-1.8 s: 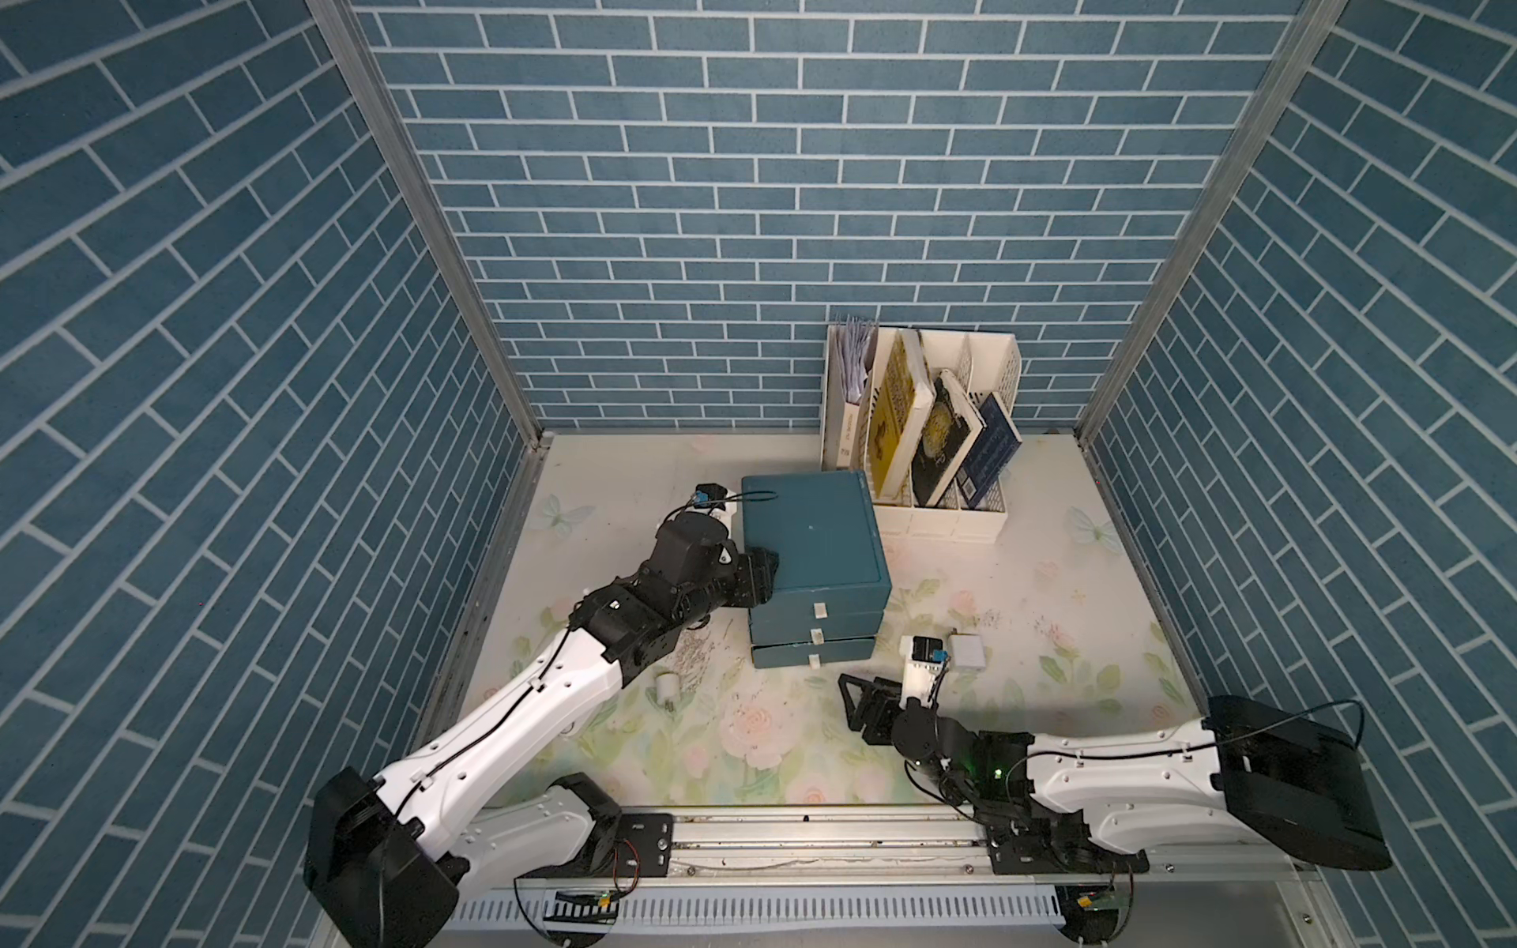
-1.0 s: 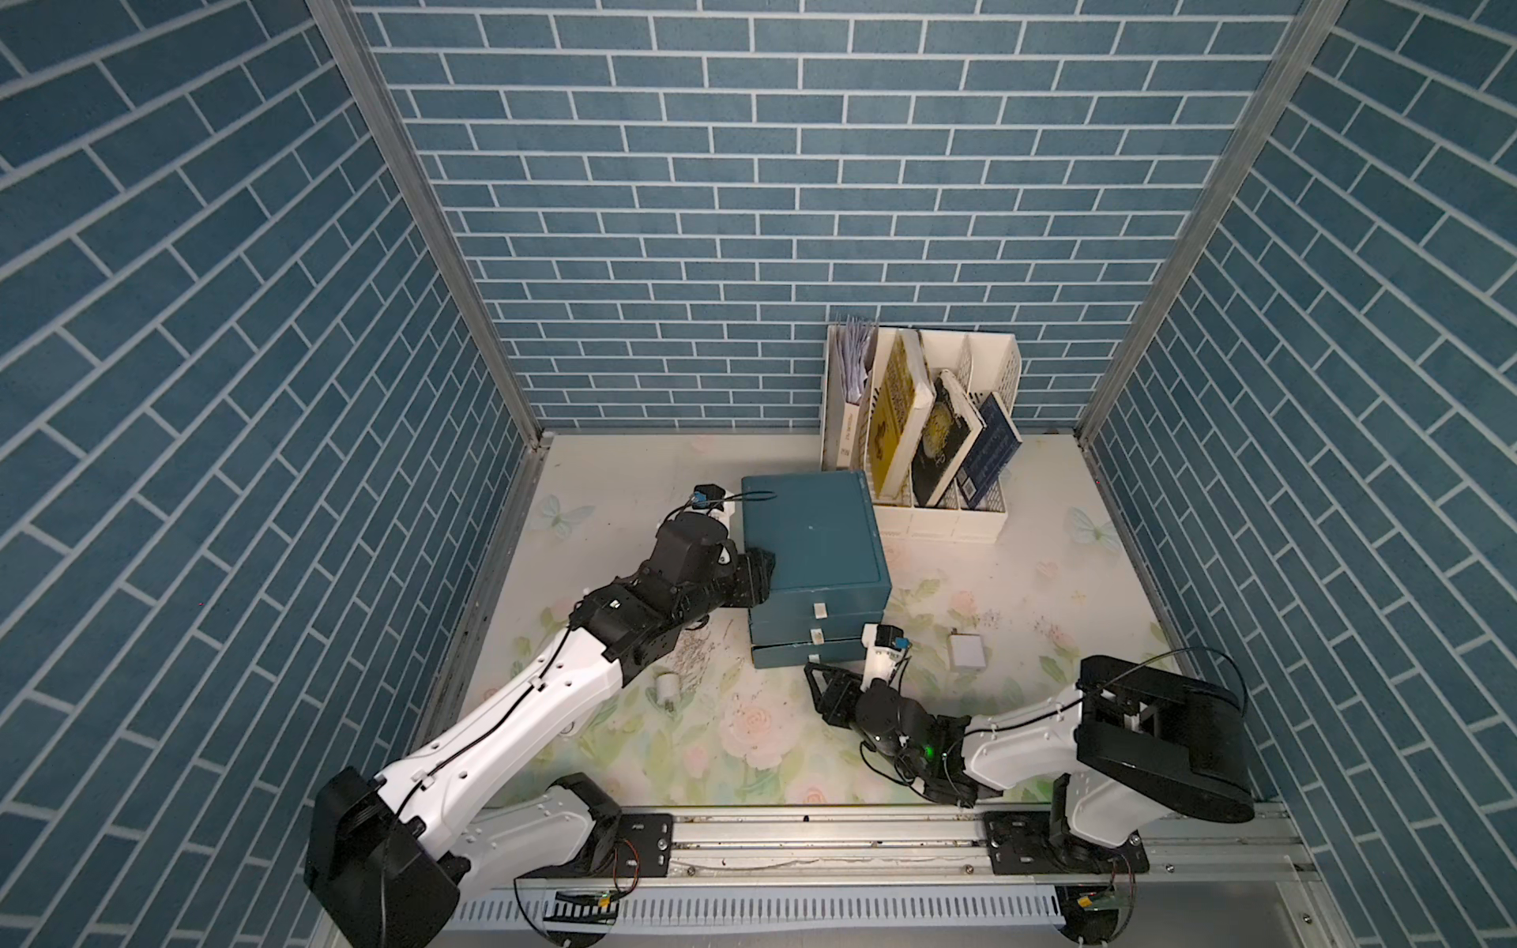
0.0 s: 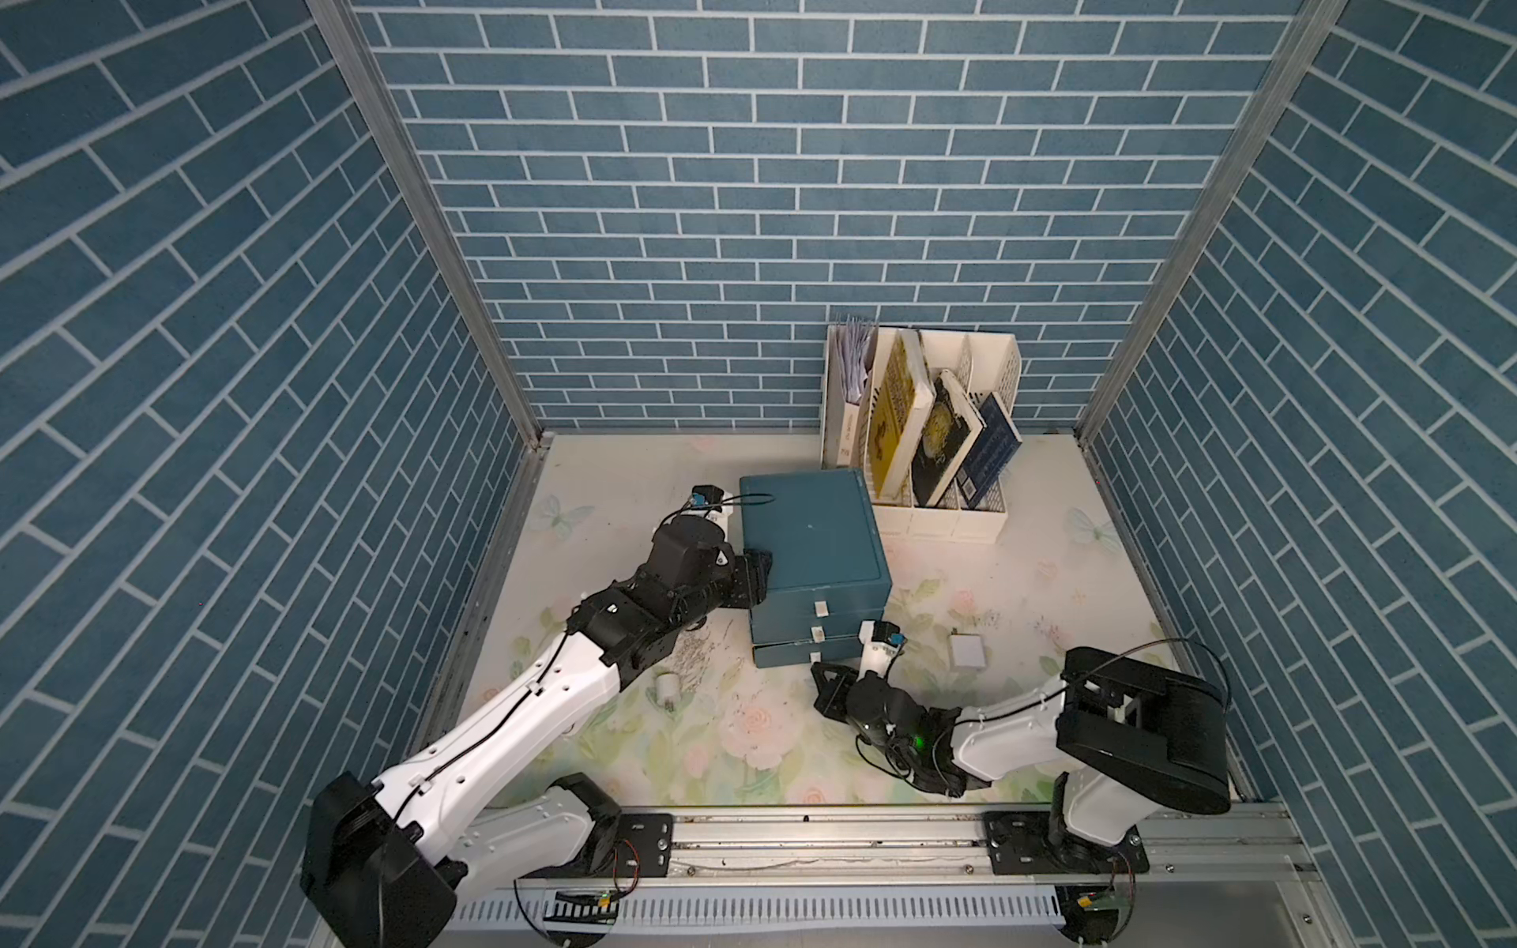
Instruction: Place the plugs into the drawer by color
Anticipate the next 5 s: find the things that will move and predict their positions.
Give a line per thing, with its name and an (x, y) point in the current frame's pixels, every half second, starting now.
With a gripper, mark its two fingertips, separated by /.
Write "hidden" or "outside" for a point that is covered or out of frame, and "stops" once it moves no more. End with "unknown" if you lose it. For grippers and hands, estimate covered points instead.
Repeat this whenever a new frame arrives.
teal drawer with pull tab: (813, 640) (815, 661) (817, 673) stops
robot's left gripper: (733, 557)/(770, 558) (735, 555)/(769, 555) (734, 553)/(769, 552) (730, 549)/(766, 547) (722, 554)/(763, 551) (697, 548)/(742, 543) (646, 654)/(686, 638) (648, 685)/(685, 667) (655, 687)/(687, 672) (665, 688)/(687, 678) (697, 643)/(720, 635)
robot's right gripper: (814, 669)/(815, 669) (816, 701)/(817, 701) (817, 725)/(819, 725) (823, 738)/(825, 738) (803, 728)/(846, 728) (902, 647)/(940, 658) (929, 675)/(969, 687) (940, 679)/(974, 691) (946, 679)/(971, 688) (946, 677)/(971, 686) (947, 665)/(973, 675)

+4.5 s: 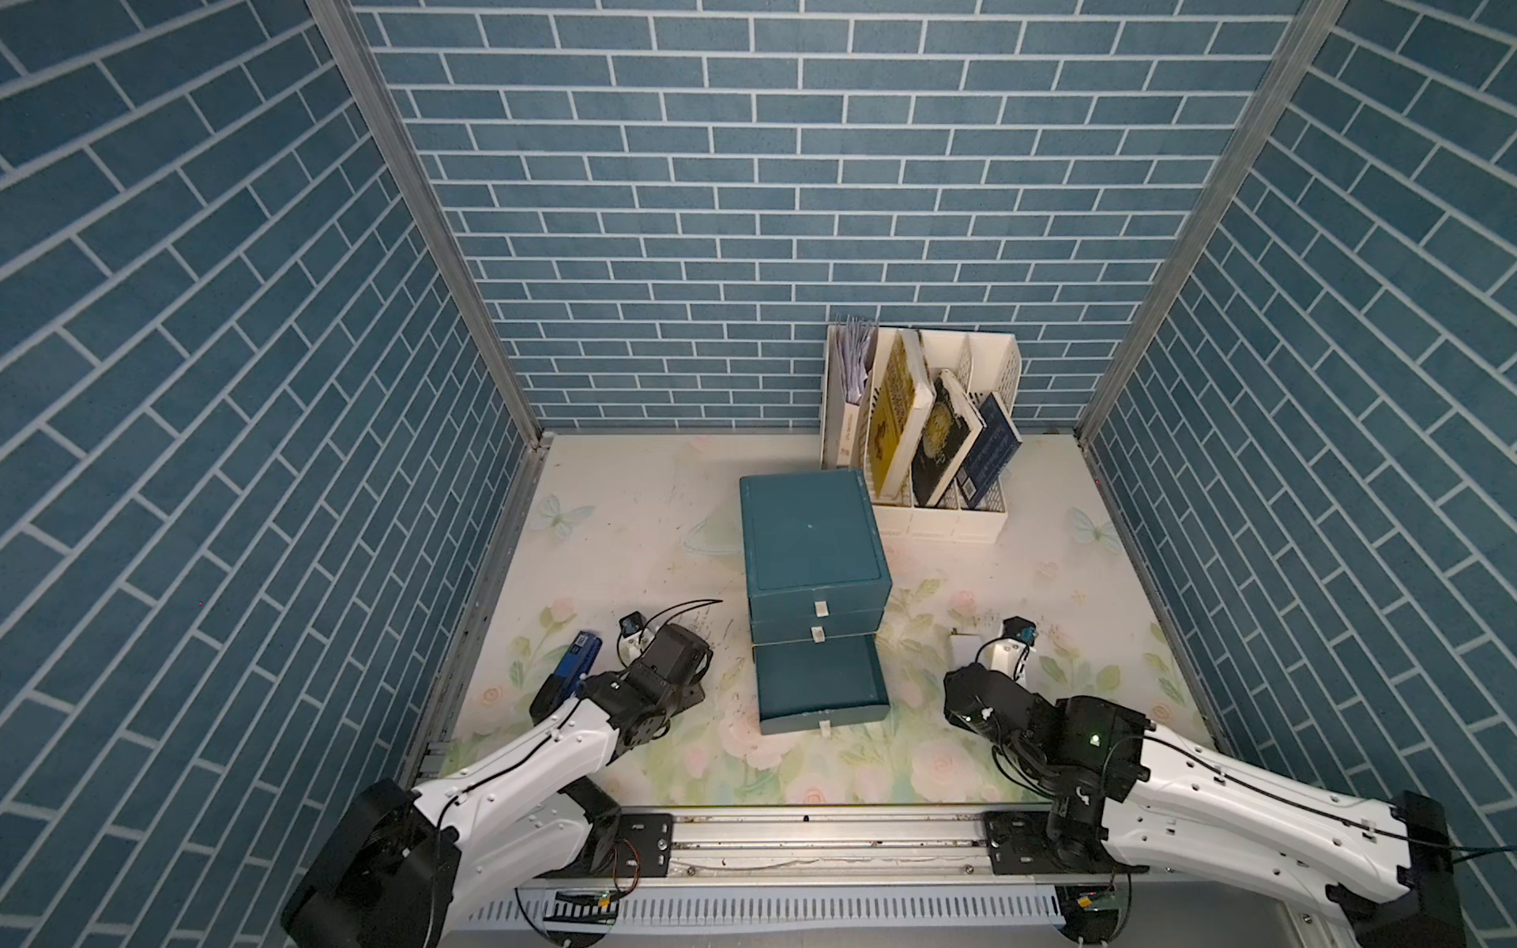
robot's left gripper: (665, 688)/(687, 678) (697, 643)/(720, 635) (761, 659)/(786, 661) (775, 670)/(800, 674) (762, 670)/(804, 675) (738, 578)/(800, 578) (724, 557)/(766, 553) (734, 555)/(759, 553) (725, 554)/(762, 552) stops
robot's right gripper: (946, 677)/(971, 686) (947, 665)/(973, 675) (951, 655)/(980, 666) (953, 657)/(983, 669) (947, 659)/(984, 673) (920, 662)/(958, 671) (911, 642)/(936, 647) (922, 616)/(954, 626) (890, 607)/(914, 614) (868, 618)/(888, 622) (917, 618)/(974, 635)

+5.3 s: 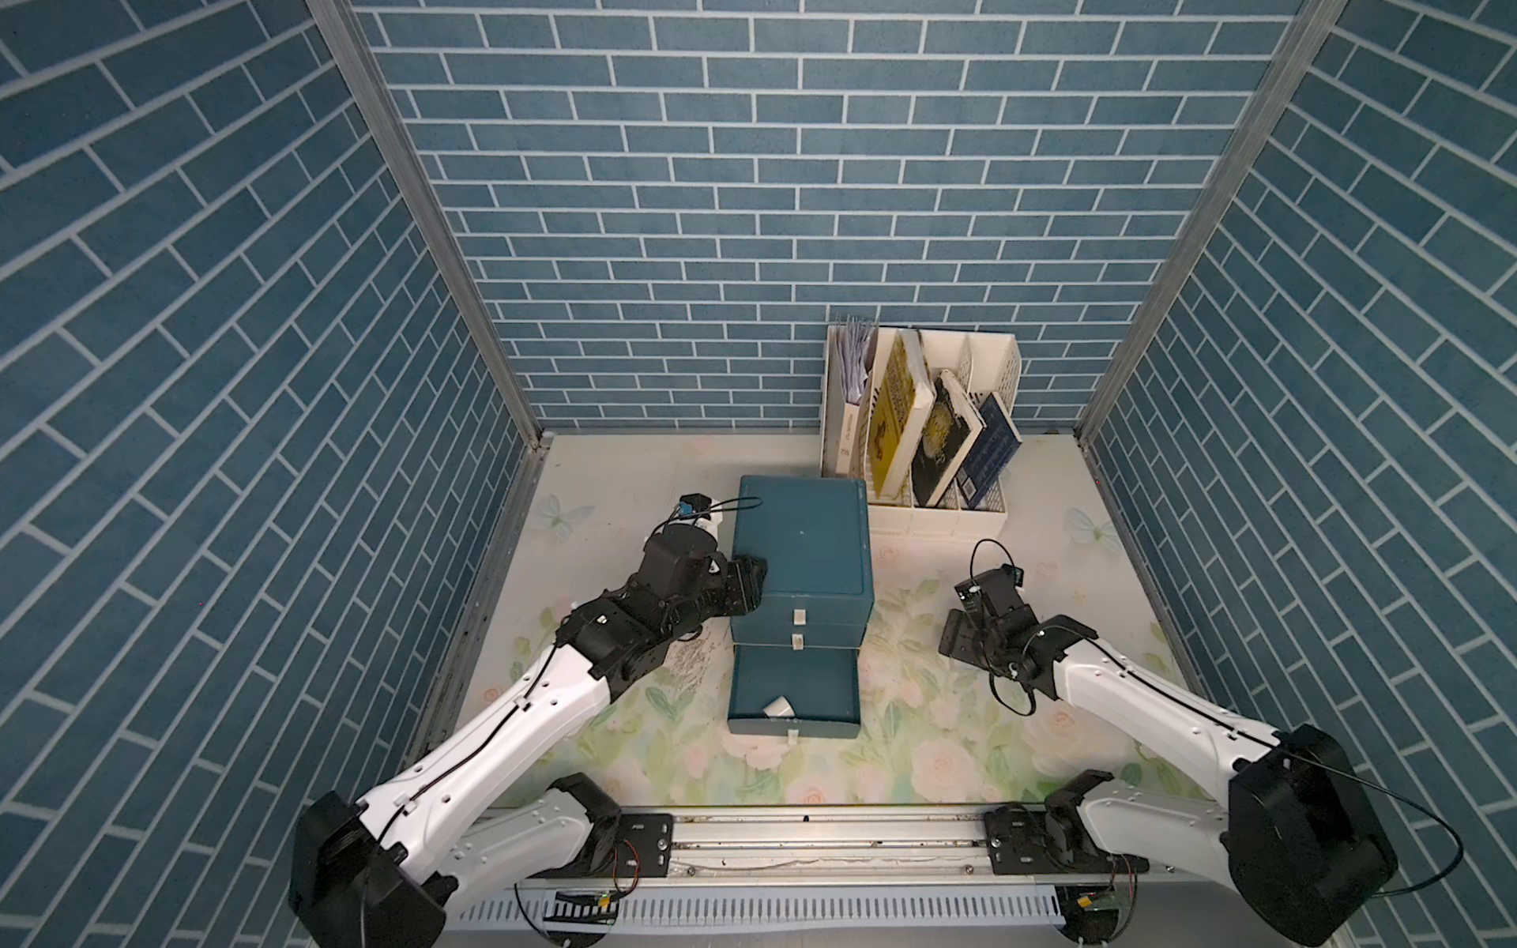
teal drawer with pull tab: (794, 690) (796, 690) (798, 690) (809, 691) (813, 692) (813, 692) (813, 692) (814, 690) (815, 680) (815, 662) (813, 647)
small white plug: (777, 709) (780, 709) (782, 709) (794, 712) (799, 713) hidden hidden (800, 711) (800, 698) (799, 683) hidden
robot's right gripper: (948, 634)/(998, 650) (949, 654)/(987, 664) (945, 648)/(977, 654) (857, 706)/(890, 699) (830, 693)/(863, 691) (812, 693)/(859, 689) (771, 733)/(816, 717) (770, 770)/(822, 750) (773, 732)/(821, 721) (779, 694)/(827, 683) (782, 670)/(830, 658)

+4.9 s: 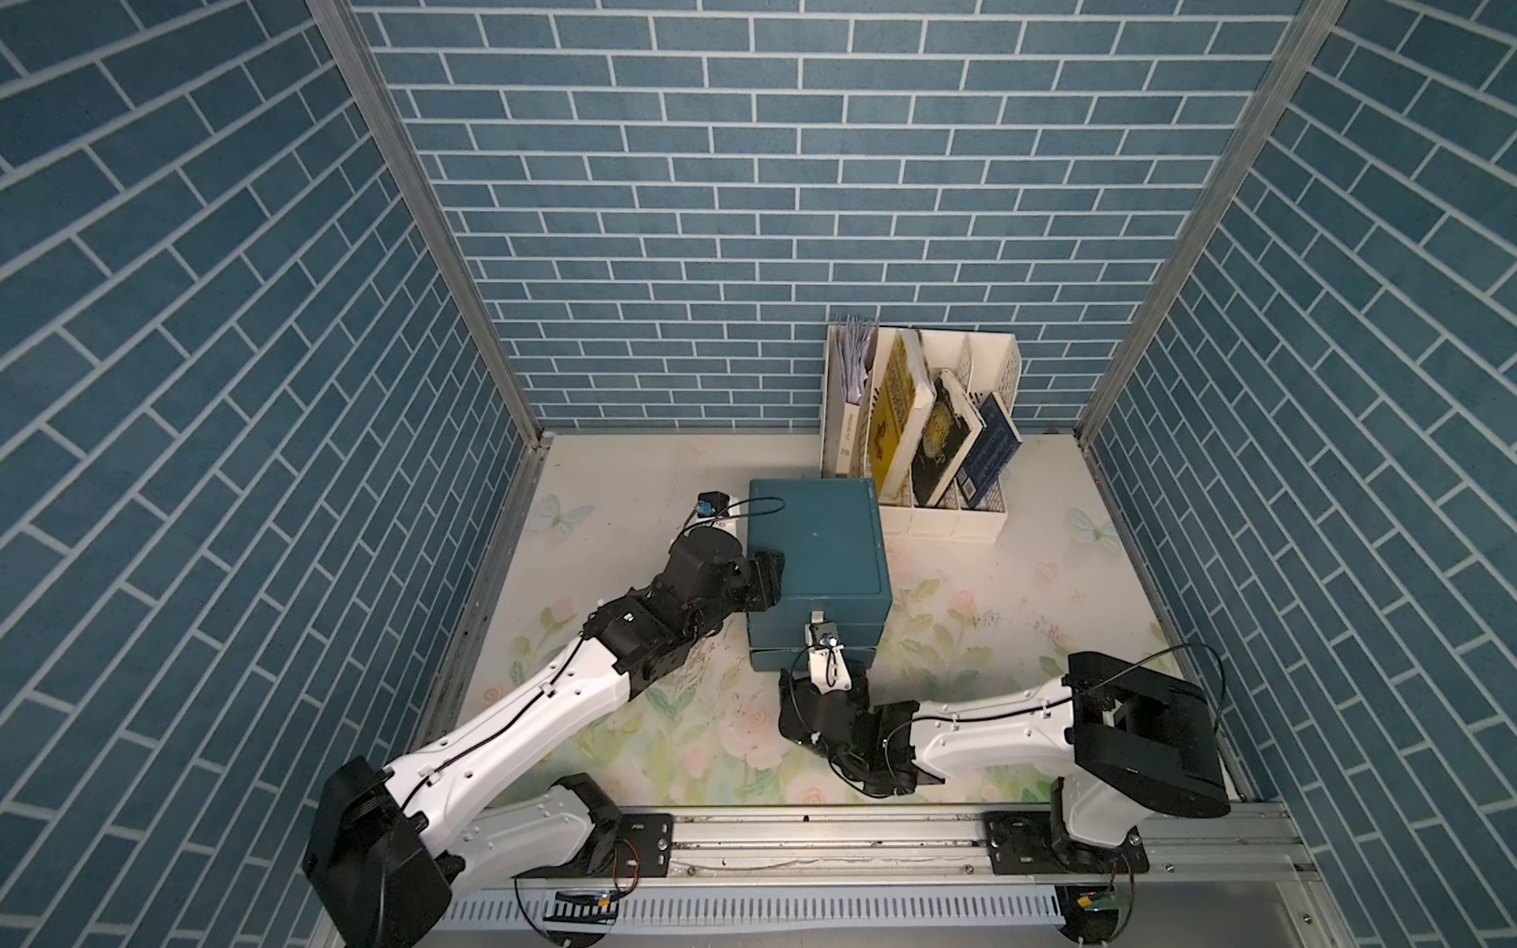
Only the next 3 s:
robot's left gripper: (745, 562)/(783, 560) (735, 541)/(781, 540) (545, 467)/(623, 435) (522, 598)/(578, 566) (571, 559)/(630, 545) (575, 556)/(635, 545) (567, 567)/(627, 553)
robot's right gripper: (783, 671)/(831, 659) (799, 651)/(853, 638) (883, 564)/(961, 569) (1058, 580)/(1123, 616) (1019, 574)/(1082, 587) (1000, 558)/(1061, 560) (999, 558)/(1059, 560)

